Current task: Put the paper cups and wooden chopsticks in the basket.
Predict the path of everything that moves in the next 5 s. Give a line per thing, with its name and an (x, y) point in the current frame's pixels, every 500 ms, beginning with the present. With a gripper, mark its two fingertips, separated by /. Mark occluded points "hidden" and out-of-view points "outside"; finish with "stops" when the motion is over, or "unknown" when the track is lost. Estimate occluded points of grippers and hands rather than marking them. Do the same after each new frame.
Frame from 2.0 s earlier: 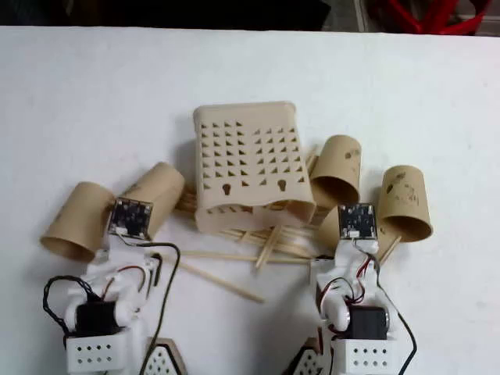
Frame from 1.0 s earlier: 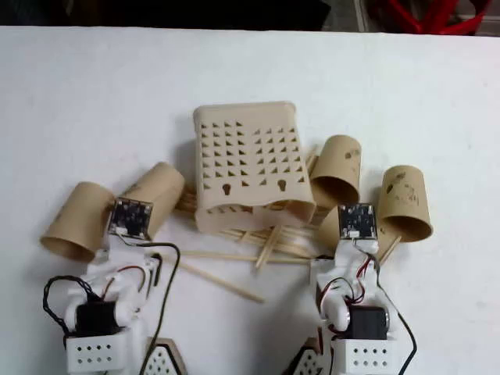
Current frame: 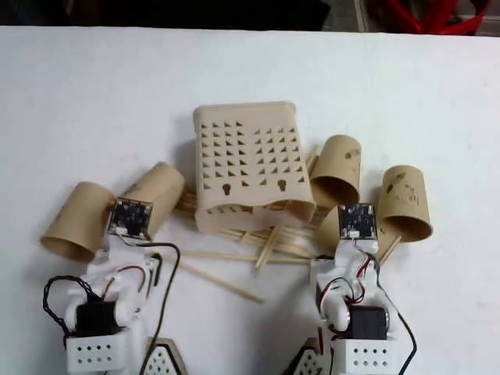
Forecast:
beige plastic basket: (252, 167) (252, 167) (252, 167) (252, 167) (252, 167) (246, 159) (243, 137) (242, 149) (233, 174) (232, 171) (235, 164)
brown paper cup: (337, 170) (337, 170) (337, 170) (337, 170) (337, 170) (337, 170) (337, 170) (354, 178) stops
brown paper cup: (79, 221) (79, 221) (77, 220) (77, 220) (77, 220) (77, 220) (77, 220) (72, 220) (65, 220) stops
brown paper cup: (148, 201) (148, 201) (148, 201) (148, 201) (148, 201) (148, 201) (148, 201) (145, 204) (141, 209) stops
wooden chopstick: (278, 195) (278, 195) (278, 195) (278, 195) (278, 195) (277, 193) (277, 193) (286, 208) stops
left gripper: (129, 241)/(141, 243) (129, 241)/(141, 243) (117, 230)/(152, 234) stops
right gripper: (344, 244)/(355, 244) (344, 244)/(355, 244) (342, 233)/(359, 230) (324, 215)/(353, 191) (287, 202)/(319, 170) (277, 186)/(305, 154) (275, 156)/(286, 147) (275, 127)/(288, 116) (252, 135)/(271, 120) (217, 169)/(242, 144) (215, 169)/(232, 147)

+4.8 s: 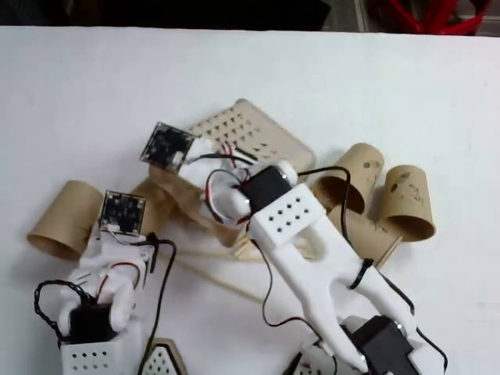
beige plastic basket: (232, 171) (240, 152) (230, 158) (237, 147) (256, 126) stops
brown paper cup: (351, 178) (351, 178) (351, 178) (351, 178) (351, 178) (351, 178) (351, 178) (350, 179) (352, 177) (359, 163) (355, 134)
brown paper cup: (361, 237) (361, 237) (361, 237) (360, 239) (359, 241) (357, 241) (356, 241) (353, 243) stops
right gripper: (205, 187)/(227, 158) (230, 142)/(240, 131) (219, 147)/(229, 135) (232, 131)/(243, 120) (270, 114)/(285, 102) (295, 142)/(316, 124) (320, 171)/(347, 147) (339, 184)/(362, 164) (350, 175)/(361, 167) (362, 164)/(373, 157) (372, 141)/(384, 134)

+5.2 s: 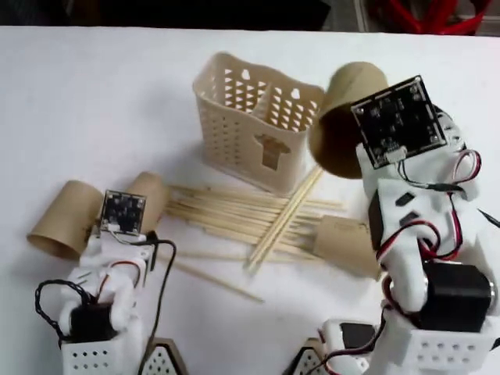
brown paper cup: (349, 120) (306, 92) (291, 93) (287, 109) stops
brown paper cup: (407, 203) (407, 203) (407, 203) (407, 203) (407, 203) (407, 203) (406, 202) (404, 200) (413, 190) (415, 156) (365, 116)
right gripper: (375, 130)/(387, 122) (331, 72)/(347, 66) (317, 78)/(331, 72) (313, 90)/(341, 80) (356, 132)/(391, 116) (393, 196)/(427, 179) (402, 221)/(433, 207) (405, 217)/(430, 208) (422, 197)/(436, 192) (434, 152)/(447, 149) (391, 104)/(405, 101)

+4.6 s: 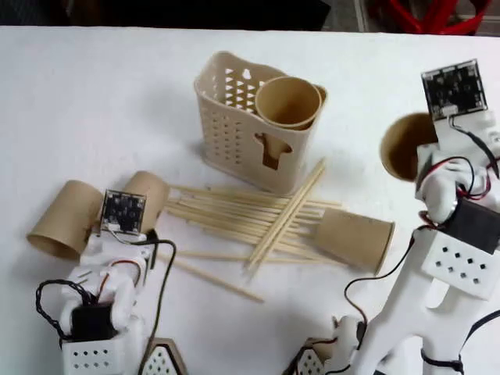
brown paper cup: (416, 148) (353, 108) (298, 78) (284, 92) (287, 105) stops
brown paper cup: (355, 241) (355, 241) (355, 241) (355, 241) (355, 241) (355, 241) (355, 241) (352, 240) (353, 234) (358, 227) (373, 184)
wooden chopstick: (286, 212) (286, 212) (286, 212) (286, 212) (286, 212) (286, 212) (286, 212) (286, 212) (287, 207) (287, 200) (287, 200)
right gripper: (436, 142)/(449, 139) (380, 94)/(395, 92) (329, 60)/(345, 57) (309, 79)/(327, 75) (320, 97)/(348, 91) (351, 157)/(382, 156) (371, 216)/(403, 221) (370, 241)/(397, 246) (370, 236)/(389, 239) (375, 219)/(387, 219) (389, 172)/(403, 168)

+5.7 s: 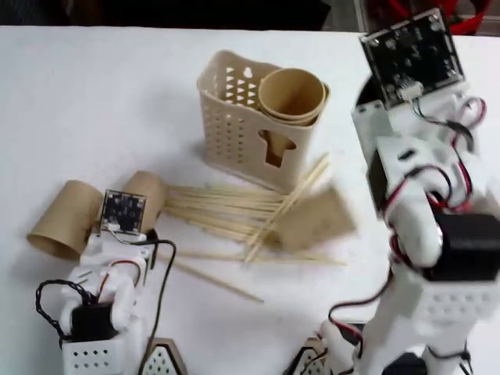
brown paper cup: (315, 220) (391, 311) (417, 341) (430, 355) (443, 370) (443, 368) (442, 366) (440, 348) (436, 318) (387, 237) (379, 227)
right gripper: (375, 84)/(392, 78) (371, 113)/(401, 105) (406, 181)/(431, 182) (451, 259)/(465, 272) (496, 337)/(498, 361) (478, 352)/(489, 373) (467, 355)/(477, 370) (455, 333)/(465, 343) (441, 296)/(453, 302) (404, 228)/(418, 224) (387, 233)/(405, 221)

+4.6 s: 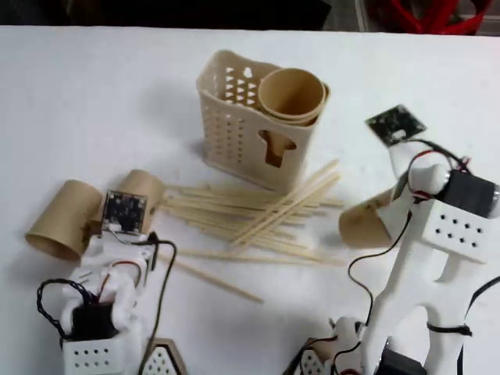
brown paper cup: (377, 220) (379, 229) (386, 224) (403, 147) (385, 78) (322, 60) (300, 85) (293, 94) stops
brown paper cup: (66, 220) (66, 220) (66, 220) (66, 220) (66, 220) (66, 220) (66, 220) (66, 220) (48, 214) (44, 213) (44, 213)
brown paper cup: (130, 206) (130, 206) (130, 206) (130, 206) (130, 206) (130, 206) (130, 206) (130, 206) (119, 201) stops
left gripper: (117, 229)/(153, 232) (117, 229)/(153, 232) (117, 229)/(153, 232) (117, 229)/(153, 232) (117, 229)/(153, 232) (117, 229)/(153, 232) (117, 229)/(153, 232) (117, 229)/(153, 232) (81, 227)/(113, 223) (66, 225)/(105, 216) (77, 223)/(123, 217)
right gripper: (397, 215)/(411, 209) (384, 238)/(404, 225) (386, 231)/(399, 222) (391, 156)/(403, 147) (365, 89)/(378, 80) (306, 65)/(321, 53) (294, 79)/(324, 57) (262, 105)/(298, 80) (205, 163)/(234, 136) (202, 195)/(228, 167) (270, 198)/(302, 175)

